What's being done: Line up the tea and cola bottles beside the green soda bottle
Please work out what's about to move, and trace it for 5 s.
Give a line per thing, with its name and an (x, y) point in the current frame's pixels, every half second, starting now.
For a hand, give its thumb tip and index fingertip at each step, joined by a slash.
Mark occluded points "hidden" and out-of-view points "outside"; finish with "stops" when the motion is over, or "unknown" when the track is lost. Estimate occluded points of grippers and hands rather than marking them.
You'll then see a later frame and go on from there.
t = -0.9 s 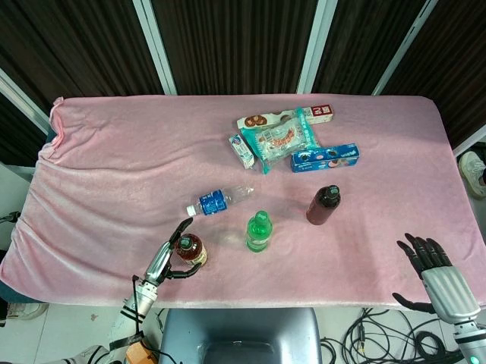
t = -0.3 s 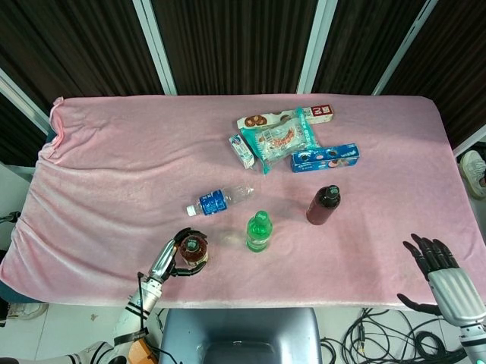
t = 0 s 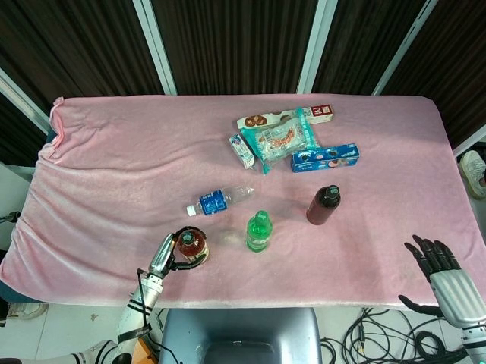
amber tea bottle: (192, 246) (221, 234) (231, 234) (230, 235) (230, 236) (230, 237) stops
left robot hand: (205, 255)/(205, 236) (233, 245)/(229, 221) (242, 242)/(235, 217) (243, 244)/(237, 219) (242, 245)/(240, 221) (241, 247)/(237, 212) (233, 253)/(227, 208) (169, 255)/(164, 211) (74, 276)/(70, 234) (65, 283)/(61, 243) (66, 285)/(60, 244)
right robot hand: (399, 296)/(405, 243) (396, 297)/(401, 245) (399, 299)/(404, 246) (400, 299)/(404, 246) (400, 299)/(405, 246) (400, 299)/(404, 246) (397, 298)/(402, 246) (397, 291)/(402, 239) (380, 266)/(387, 216) (342, 220)/(352, 176) (313, 214)/(321, 179)

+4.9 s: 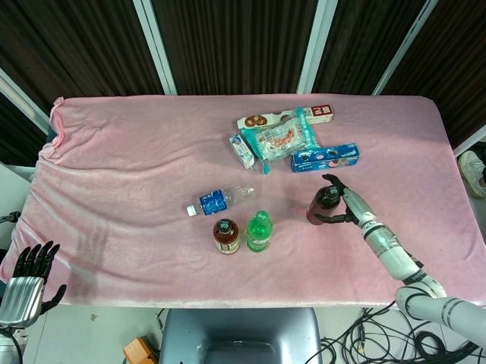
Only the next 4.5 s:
dark cola bottle: (323, 205) (322, 207) (308, 221) (296, 232) (291, 233) (290, 236) stops
right robot hand: (314, 215)/(322, 176) (309, 209)/(319, 189) (295, 226)/(302, 205) (282, 239)/(287, 218) (278, 240)/(281, 218) (278, 243)/(281, 209) (284, 243)/(288, 194) (311, 247)/(317, 195) (371, 266)/(382, 216) (418, 280)/(435, 233)

